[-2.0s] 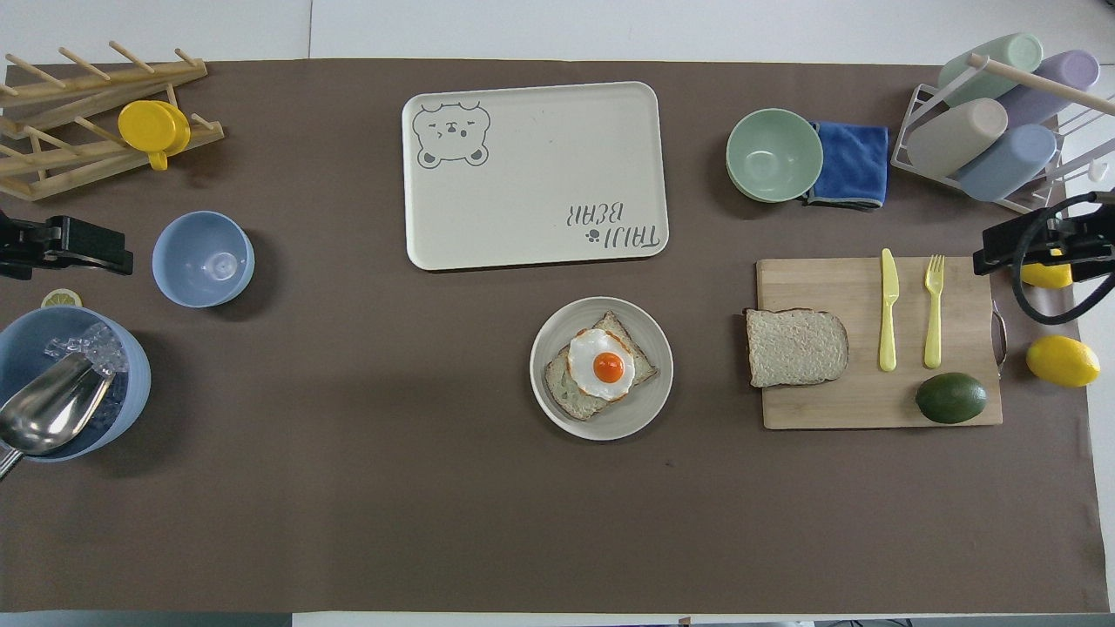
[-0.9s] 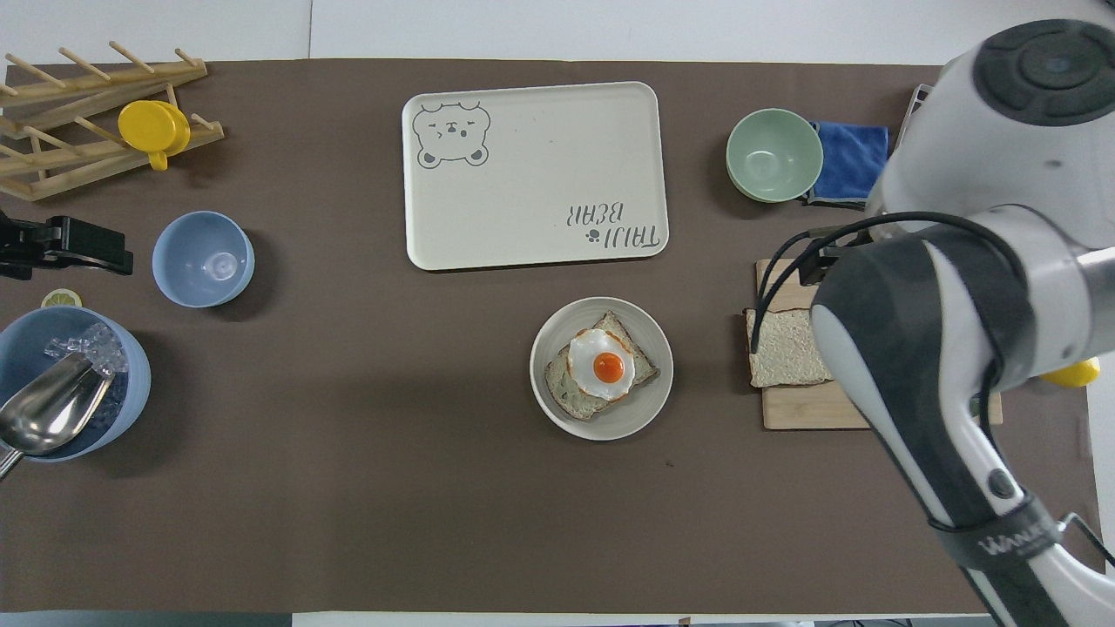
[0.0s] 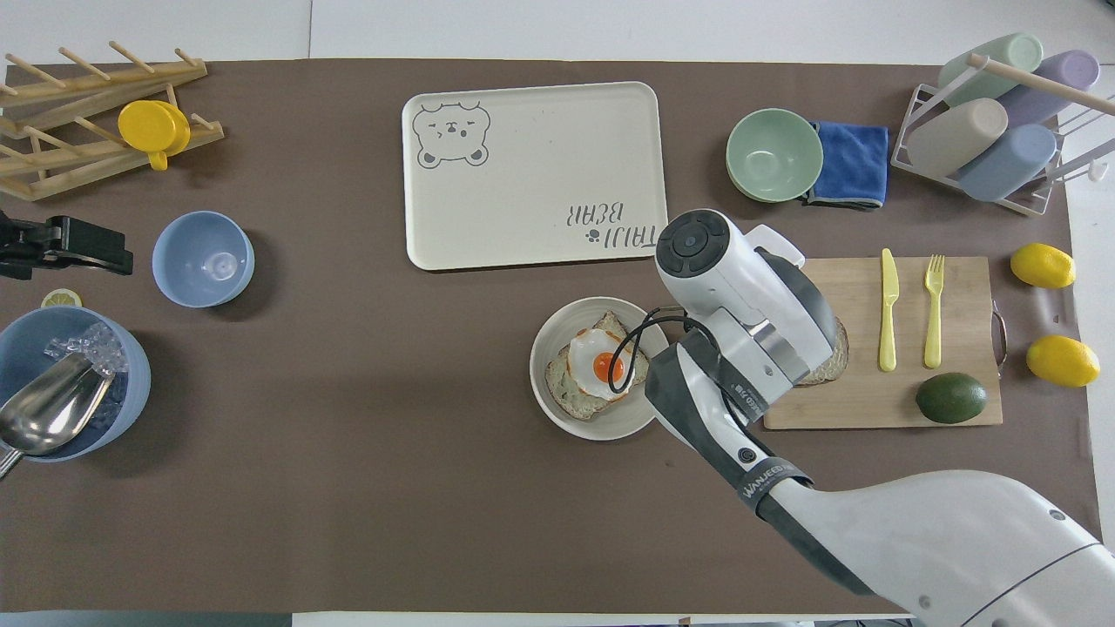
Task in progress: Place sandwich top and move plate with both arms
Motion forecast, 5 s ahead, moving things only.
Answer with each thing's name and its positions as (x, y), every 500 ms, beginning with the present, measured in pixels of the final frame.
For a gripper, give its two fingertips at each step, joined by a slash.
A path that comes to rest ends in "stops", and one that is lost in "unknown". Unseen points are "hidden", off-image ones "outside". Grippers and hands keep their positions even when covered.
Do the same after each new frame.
plain bread slice: (796, 347) hidden (794, 347) (780, 344) (697, 342) (631, 345) hidden (606, 350) stops
robot's left gripper: (120, 260)/(24, 266) (120, 260)/(24, 266) (120, 260)/(24, 266) (120, 260)/(24, 266) (120, 260)/(24, 266) (116, 260)/(21, 266) (116, 261)/(21, 267) (116, 262)/(21, 268) (116, 262)/(21, 269) (142, 271)/(54, 279) (307, 271)/(234, 285)
robot's right gripper: (784, 331)/(720, 333) (785, 350)/(729, 351) (779, 355)/(746, 355) (762, 356)/(753, 357) (679, 352)/(672, 353) (617, 356)/(611, 356) (576, 362)/(570, 361) (578, 363)/(563, 361) (585, 353)/(532, 342) (790, 278)/(711, 269) (979, 292)/(890, 292)

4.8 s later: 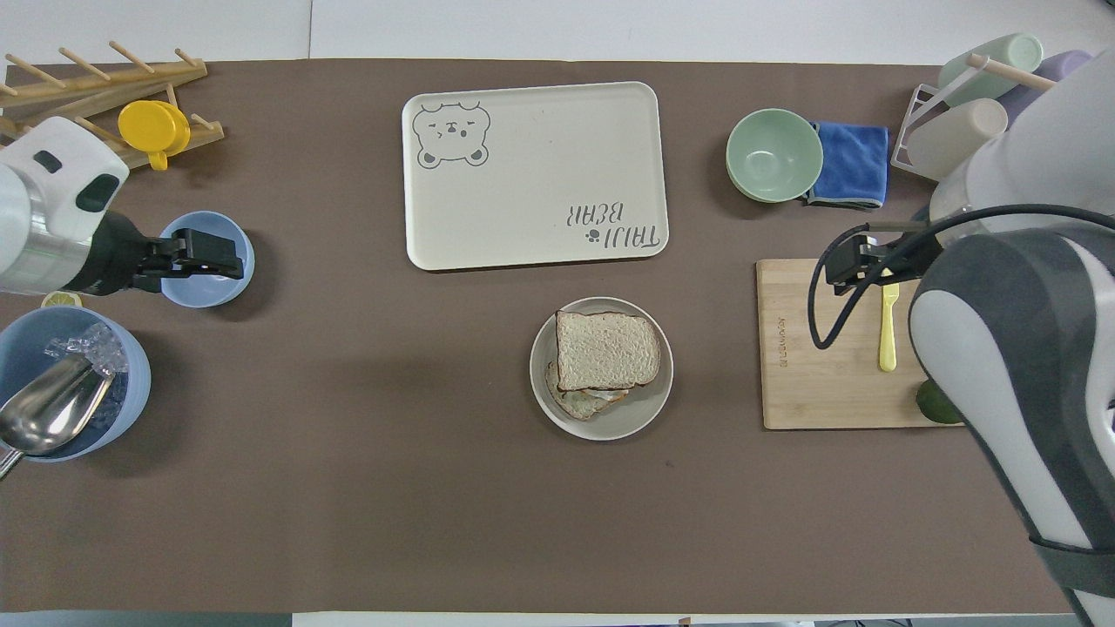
plain bread slice: (606, 350) (606, 350) (606, 350) (606, 350) (606, 350) (606, 350) (605, 340) (600, 319) (579, 282) (543, 217) (508, 152)
round white plate: (601, 367) (601, 367) (601, 367) (601, 367) (601, 367) (600, 367) (600, 363) (597, 348) (578, 313) (547, 250) (513, 185)
bread slice with fried egg: (599, 366) (599, 366) (599, 366) (599, 366) (599, 366) (599, 366) (598, 362) (593, 351) (575, 317) (543, 257) (510, 194)
robot's left gripper: (235, 265)/(158, 278) (403, 279)/(337, 292) (508, 310)/(448, 320) (526, 340)/(471, 346) (537, 346)/(487, 358) (536, 352)/(503, 360) (536, 359)/(533, 359) (535, 358)/(532, 358) (509, 329)/(507, 329) (471, 264)/(468, 265) (440, 206)/(438, 207)
robot's right gripper: (931, 287)/(843, 285) (1026, 297)/(935, 299) (1057, 297)/(965, 300) (1067, 306)/(975, 308) (1079, 298)/(987, 294) (1092, 297)/(1000, 290) stops

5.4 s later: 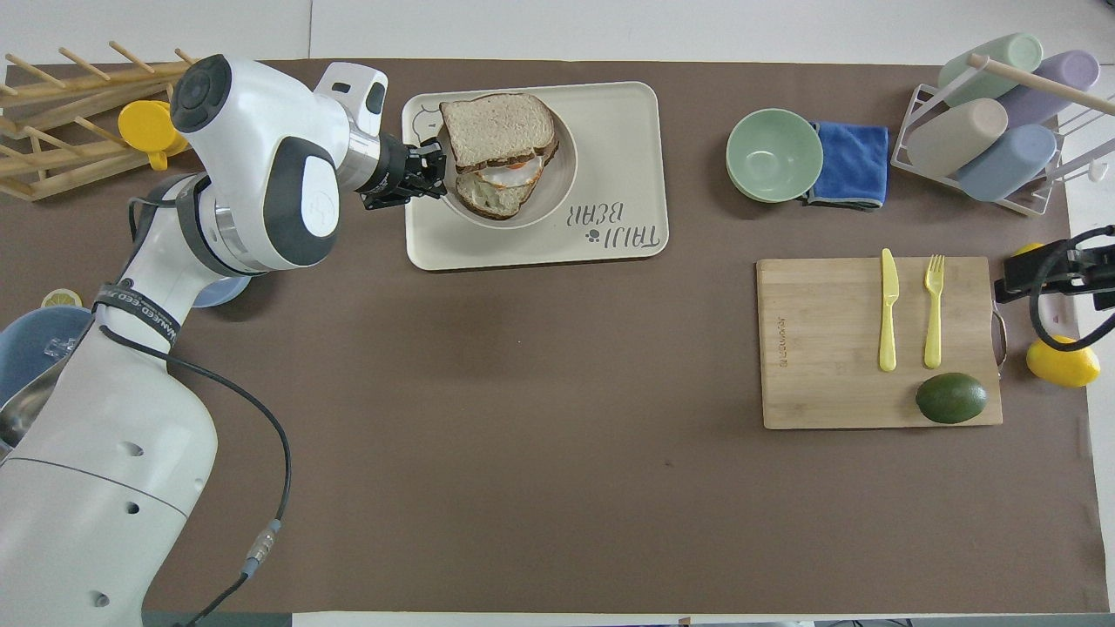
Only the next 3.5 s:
robot's left gripper: (439, 184)/(437, 185) (454, 183)/(452, 185) (461, 189)/(455, 193) (462, 185)/(419, 208) (390, 166)/(335, 194) (269, 163)/(201, 191) (131, 218)/(42, 239) (144, 266)/(50, 273)
robot's right gripper: (1095, 298)/(1002, 291) (1095, 298)/(1002, 291) (1095, 298)/(1002, 291) (1095, 298)/(1002, 291) (1095, 298)/(1002, 291) (1093, 305)/(1001, 298) (1036, 302)/(944, 308) (779, 270)/(703, 310)

